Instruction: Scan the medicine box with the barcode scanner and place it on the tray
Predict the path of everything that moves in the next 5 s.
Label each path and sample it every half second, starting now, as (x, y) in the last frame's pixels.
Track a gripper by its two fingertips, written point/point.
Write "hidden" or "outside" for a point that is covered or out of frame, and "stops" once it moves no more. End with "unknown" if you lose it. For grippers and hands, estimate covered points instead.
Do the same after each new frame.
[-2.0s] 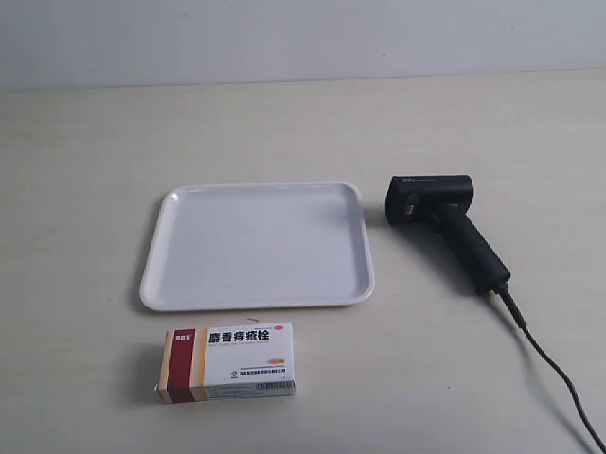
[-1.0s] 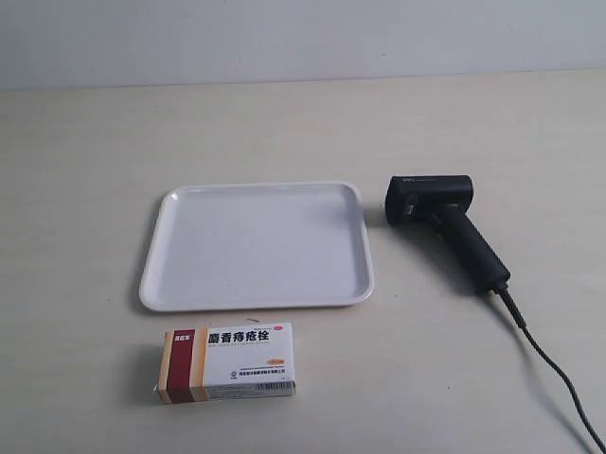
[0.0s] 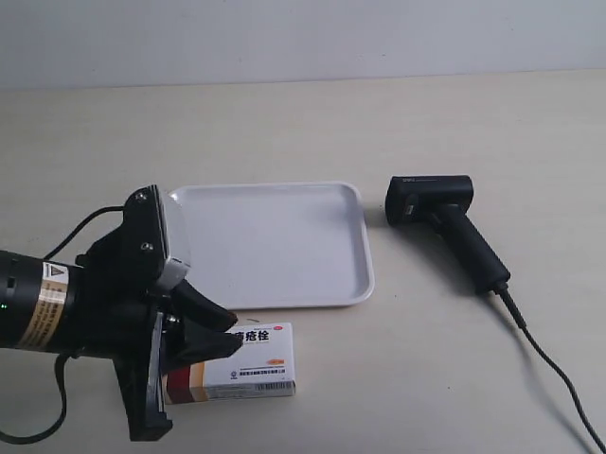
white and red medicine box: (227, 363) (227, 363) (233, 364) (216, 308) (197, 249) (209, 237) (208, 238) (203, 236) (206, 234) (215, 223) (226, 225)
black barcode scanner: (448, 232) (448, 232) (448, 232) (448, 232) (448, 232) (448, 232) (454, 218) (454, 213) (456, 208) (446, 208) (430, 226)
robot's left gripper: (232, 322)/(238, 347) (223, 310)/(235, 414) (230, 342)/(236, 403) (213, 207)/(225, 263) (203, 230)/(203, 281) (215, 219)/(215, 268) (215, 220)/(214, 270) (204, 219)/(209, 264) (207, 220)/(212, 265) (212, 209)/(223, 250) (219, 215)/(237, 249)
robot's right gripper: outside outside outside outside (443, 203)/(507, 200) (400, 226)/(461, 208) (424, 216)/(467, 193) (423, 210)/(463, 177) (429, 210)/(468, 176) (420, 206)/(463, 180) (404, 223)/(446, 205)

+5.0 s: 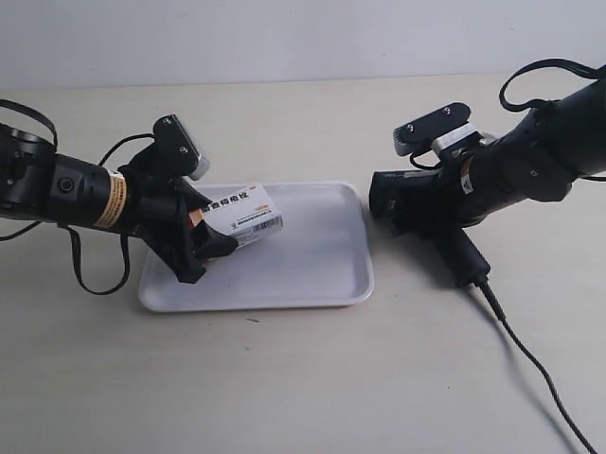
white and red medicine box: (226, 225) (236, 234) stops
robot's left gripper: (219, 215)/(237, 249) (228, 224)/(246, 258) (221, 214)/(253, 271) (207, 171)/(248, 228) (171, 143)/(172, 144) (1, 230)/(3, 230) outside outside outside outside outside
robot's right gripper: (404, 223)/(446, 205) (402, 221)/(444, 204) (410, 222)/(453, 205) (400, 208)/(472, 182) (546, 30)/(556, 28) outside stops

